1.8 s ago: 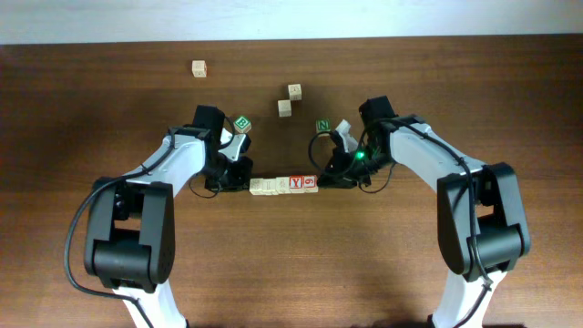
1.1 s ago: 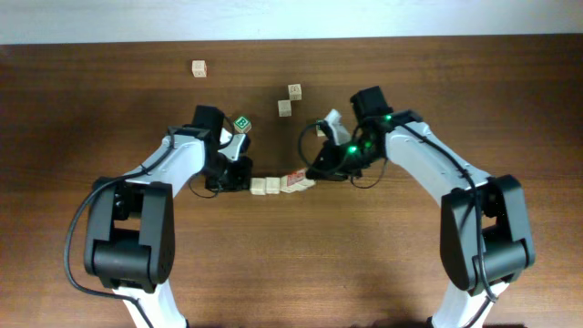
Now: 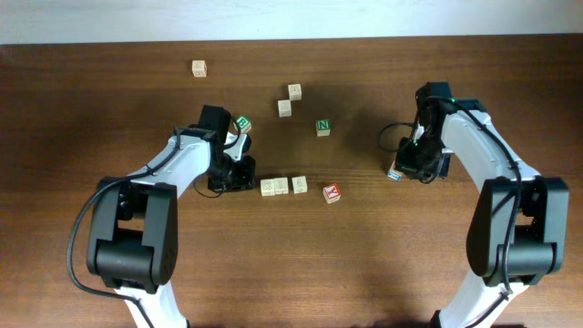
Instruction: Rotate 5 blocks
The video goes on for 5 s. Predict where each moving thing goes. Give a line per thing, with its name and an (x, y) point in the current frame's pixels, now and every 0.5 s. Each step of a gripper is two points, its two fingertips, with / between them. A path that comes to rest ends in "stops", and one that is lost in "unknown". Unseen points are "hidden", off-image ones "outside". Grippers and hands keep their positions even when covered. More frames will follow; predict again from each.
red Y block: (332, 193) (332, 193) (332, 193) (327, 194) (322, 196) (320, 197) (319, 195) (317, 189) (316, 187) stops
red 9 block: (395, 171) (392, 171) (369, 169) (368, 169) (367, 168) hidden hidden hidden hidden (367, 168) (367, 168)
robot's right gripper: (408, 175)/(408, 175) (405, 169)/(405, 169) (377, 173)/(377, 173) (352, 189)/(352, 189) (331, 190)/(331, 190) (331, 207)/(331, 207) (323, 202)/(323, 202) (318, 195)/(319, 195) (317, 194)/(317, 194) (327, 180)/(327, 180) (321, 184)/(321, 184)

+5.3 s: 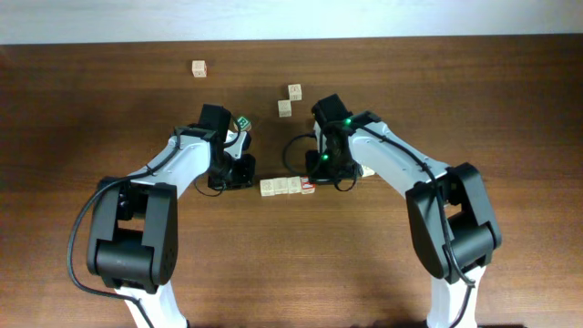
robot's right gripper: (314, 181)/(314, 181) (316, 188)/(316, 188) (308, 195)/(309, 195) (309, 197)/(309, 197) (302, 162)/(303, 162) (305, 167)/(306, 167) (306, 170)/(306, 170) (306, 171)/(306, 170) (302, 172)/(302, 172) (330, 137)/(330, 137) (391, 159)/(391, 159)

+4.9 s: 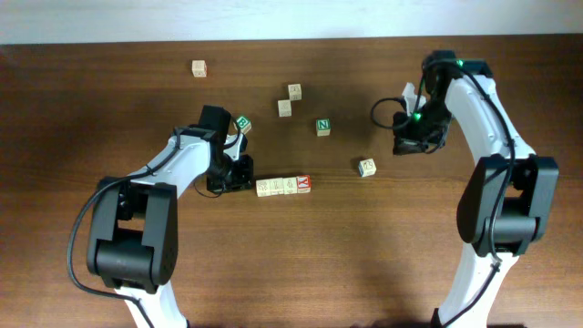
red 9 block: (367, 168) (367, 168) (331, 178) (314, 180) stops
robot's left gripper: (248, 186)/(248, 186) (247, 191)/(247, 191) (247, 190)/(247, 190) (247, 189)/(247, 189) (248, 187)/(248, 187) (236, 182)/(236, 182) (236, 169)/(236, 169) (238, 183)/(238, 183) (251, 187)/(251, 187) stops
robot's right gripper: (393, 152)/(394, 152) (373, 165)/(374, 165) (338, 176)/(339, 176) (323, 179)/(323, 179) (328, 181)/(328, 181) (352, 173)/(352, 173) (344, 160)/(344, 160) (344, 165)/(344, 165) stops

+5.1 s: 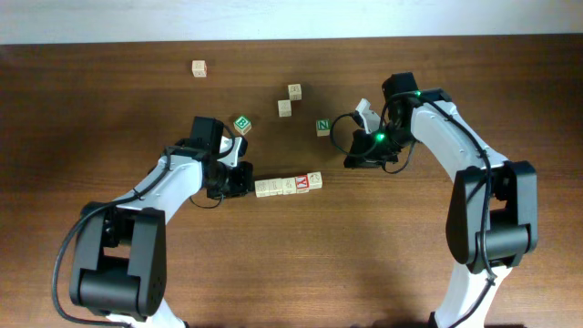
red 9 block: (314, 180) (314, 180) (314, 180) (314, 180) (314, 180) (314, 180) (312, 181) (317, 177) (323, 174) stops
robot's right gripper: (345, 165)/(346, 165) (335, 173)/(335, 173) (326, 178)/(326, 178) (324, 177)/(324, 177) (324, 179)/(324, 179) (323, 180)/(323, 180) (319, 181)/(319, 181) (319, 180)/(319, 180) (315, 179)/(316, 179) (339, 169)/(339, 169) (329, 172)/(329, 172)

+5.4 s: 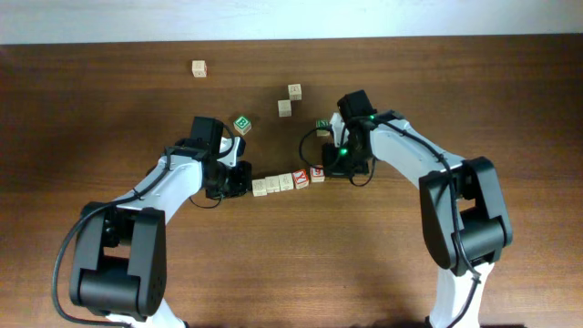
robot's right gripper: (325, 174)/(325, 174) (318, 178)/(319, 178) (318, 180)/(319, 180) (325, 168)/(326, 168) (314, 167)/(314, 167) (320, 175)/(320, 175) (319, 182)/(319, 182) (327, 176)/(327, 176) (333, 166)/(334, 166) (327, 176)/(327, 176) (320, 176)/(321, 176)

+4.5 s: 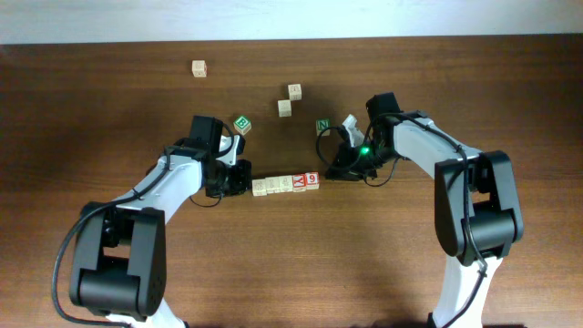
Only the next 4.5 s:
plain wooden block: (259, 188) (259, 188) (259, 188) (258, 187) (252, 187) (247, 188) (242, 189) (238, 190) stops
plain wooden block: (272, 185) (272, 185) (272, 185) (271, 185) (265, 184) (259, 185) (254, 185) (249, 185) (245, 184) (243, 184)
plain wooden block: (286, 184) (286, 184) (286, 184) (285, 184) (279, 182) (273, 183) (267, 183) (262, 182) (256, 180) (253, 179)
red Y block: (299, 182) (299, 182) (299, 182) (298, 182) (291, 181) (286, 181) (281, 181) (276, 178) (269, 176) (265, 175)
red 9 block: (312, 180) (312, 180) (312, 180) (310, 180) (305, 178) (299, 178) (294, 177) (287, 173) (281, 170) (277, 169)
robot's left gripper: (249, 185)/(249, 185) (249, 185)/(249, 185) (249, 185)/(249, 185) (249, 185)/(249, 185) (243, 185)/(243, 185) (238, 184)/(238, 184) (236, 185)/(236, 185) (230, 186)/(230, 186) stops
robot's right gripper: (327, 176)/(327, 176) (320, 176)/(321, 176) (320, 178)/(321, 178) (318, 177)/(318, 177) (312, 176)/(312, 176) (306, 178)/(306, 178) (302, 177)/(303, 177) (292, 170)/(293, 170) (285, 168)/(285, 168) (280, 167)/(281, 167)

